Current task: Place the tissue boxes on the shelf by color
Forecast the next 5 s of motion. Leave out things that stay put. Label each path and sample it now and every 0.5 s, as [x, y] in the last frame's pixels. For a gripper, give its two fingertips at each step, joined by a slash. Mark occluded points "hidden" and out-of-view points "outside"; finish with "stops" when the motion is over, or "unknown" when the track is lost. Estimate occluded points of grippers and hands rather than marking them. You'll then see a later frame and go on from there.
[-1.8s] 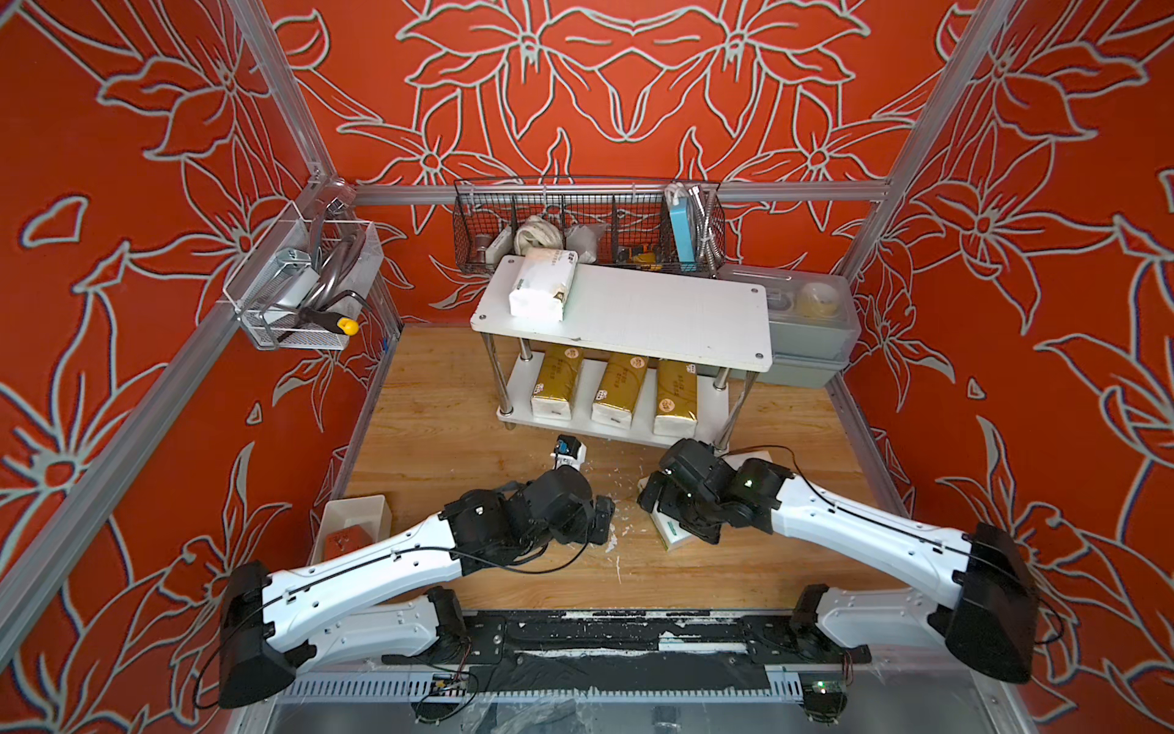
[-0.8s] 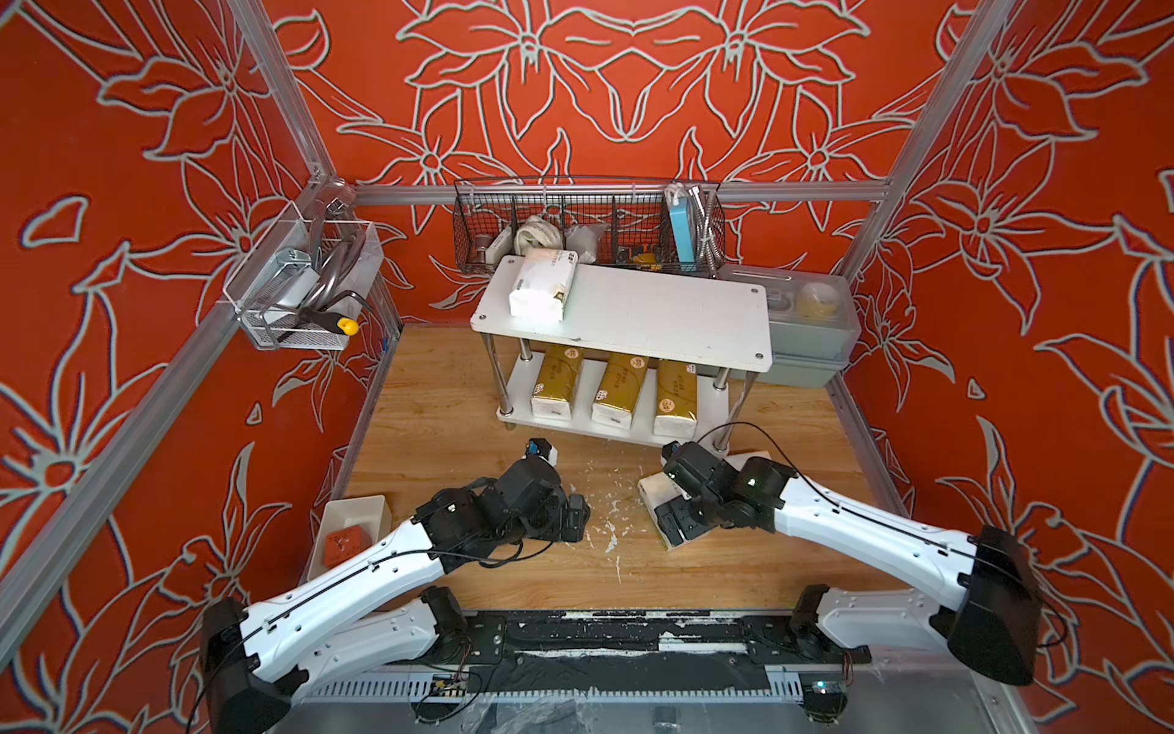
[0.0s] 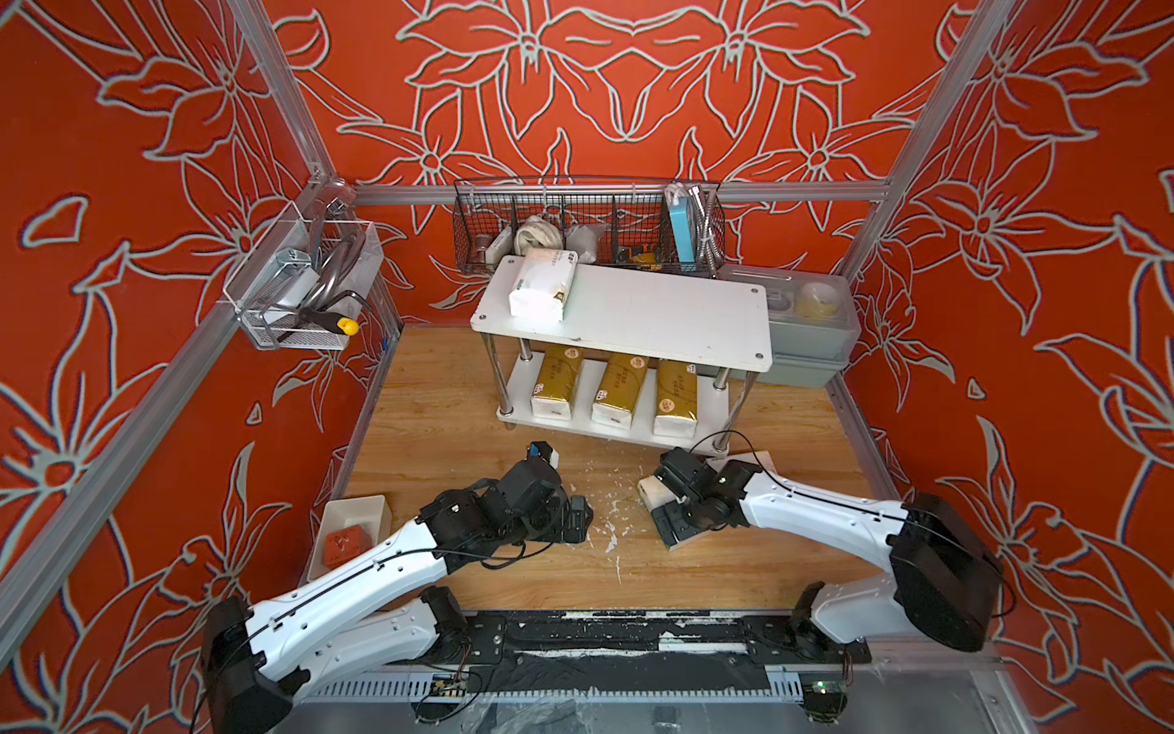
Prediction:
white tissue box with green edge: [673, 506] [673, 507] [672, 506] [659, 481] [632, 390] [633, 317] [642, 284] [636, 285] [631, 295] [626, 304] [624, 303]
robot's left gripper: [544, 513]/[591, 515] [546, 512]/[592, 514] [548, 505]/[595, 507] [533, 471]/[582, 468] [486, 426]/[537, 413] [498, 428]/[546, 417] [500, 437]/[548, 426] stops
robot's right gripper: [662, 529]/[705, 510] [662, 530]/[695, 517] [669, 536]/[700, 524] [655, 517]/[684, 505] [619, 422]/[653, 413] [640, 316]/[675, 326] [626, 302]/[658, 317] [618, 297]/[658, 317] [612, 294]/[656, 316] [605, 296]/[650, 318] [620, 297]/[666, 320]

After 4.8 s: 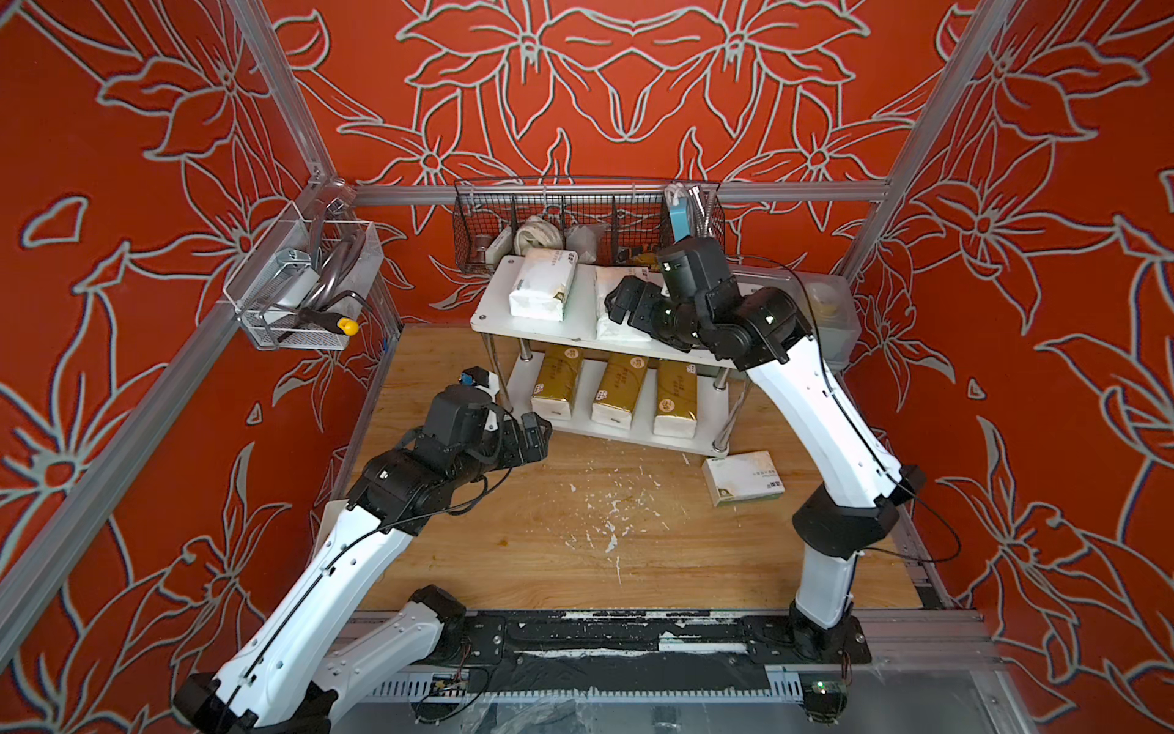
robot's right gripper: [610, 300]/[657, 322] [609, 316]/[657, 335] [574, 327]/[623, 342] [561, 316]/[609, 331] [558, 314]/[606, 330] [562, 314]/[610, 330] [570, 313]/[618, 329] [577, 314]/[625, 330] [604, 332]/[650, 348] [763, 431]/[811, 456] [774, 464]/[815, 508]

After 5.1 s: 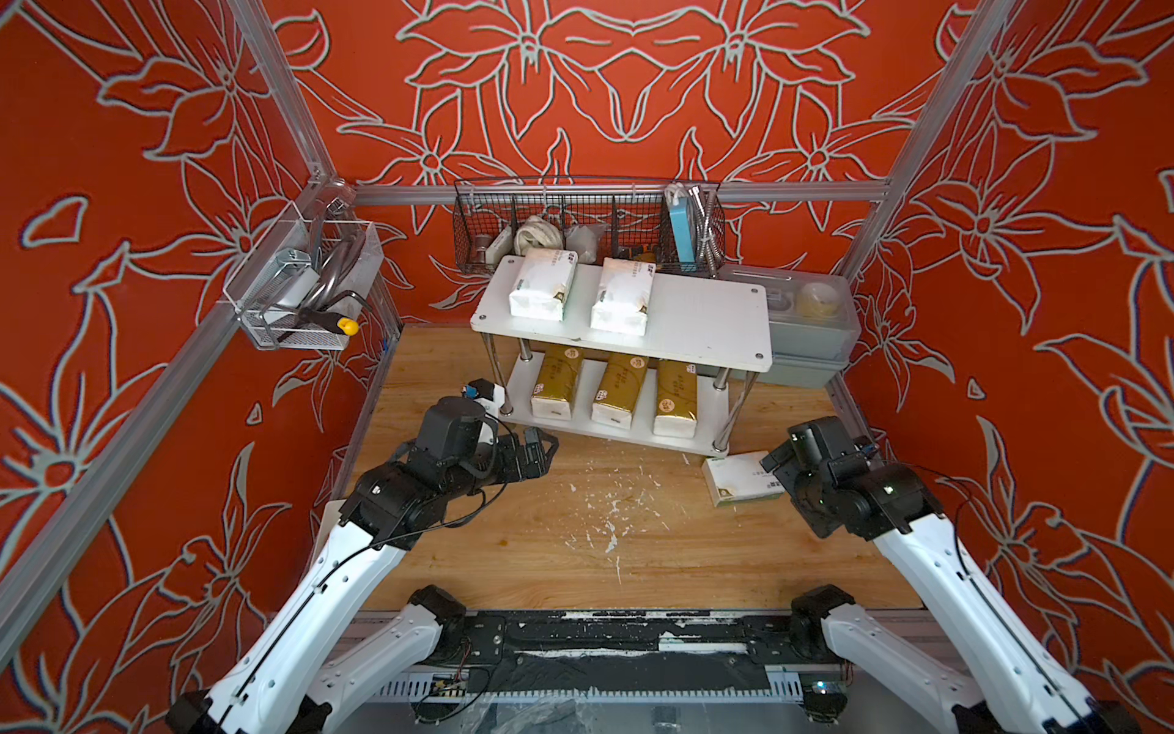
white tissue box with green edge: [743, 477] [743, 477] [743, 477] [742, 478] [743, 480] [756, 471] [776, 455] [774, 340] [747, 303] [719, 312] [714, 306]
robot's left gripper: [512, 451]/[557, 443] [514, 453]/[559, 444] [515, 453]/[560, 445] [515, 453]/[560, 444] [515, 453]/[560, 444] [517, 446]/[562, 438] [525, 424]/[570, 419] stops
robot's right gripper: [772, 461]/[809, 507] [760, 458]/[778, 508] [750, 453]/[765, 500] [739, 456]/[755, 502] [743, 462]/[756, 498] [752, 472]/[774, 508] [768, 448]/[794, 477] [775, 325]/[801, 350] [737, 284]/[766, 303] [705, 298]/[738, 310] [702, 289]/[735, 302]

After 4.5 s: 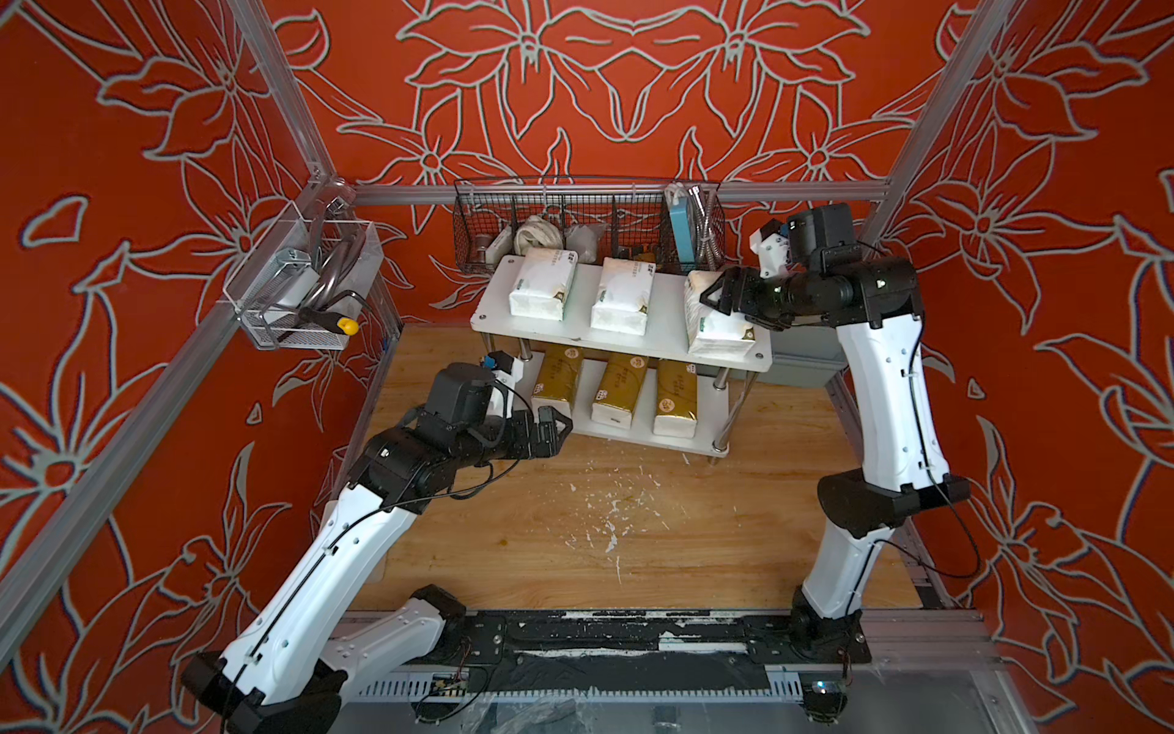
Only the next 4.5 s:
robot's left gripper: [525, 428]/[571, 425] [525, 429]/[571, 427] [525, 430]/[571, 427] [525, 430]/[571, 427] [499, 419]/[549, 420] [444, 431]/[500, 435] [426, 451]/[479, 453] [443, 440]/[491, 444] [462, 447]/[502, 446] [463, 439]/[503, 439]
robot's right gripper: [705, 298]/[738, 310] [702, 289]/[735, 302] [698, 282]/[737, 305] [698, 280]/[740, 305] [735, 278]/[780, 302] [789, 381]/[848, 396] [794, 430]/[849, 444] [773, 425]/[823, 434] [764, 425]/[813, 431] [761, 424]/[810, 429]

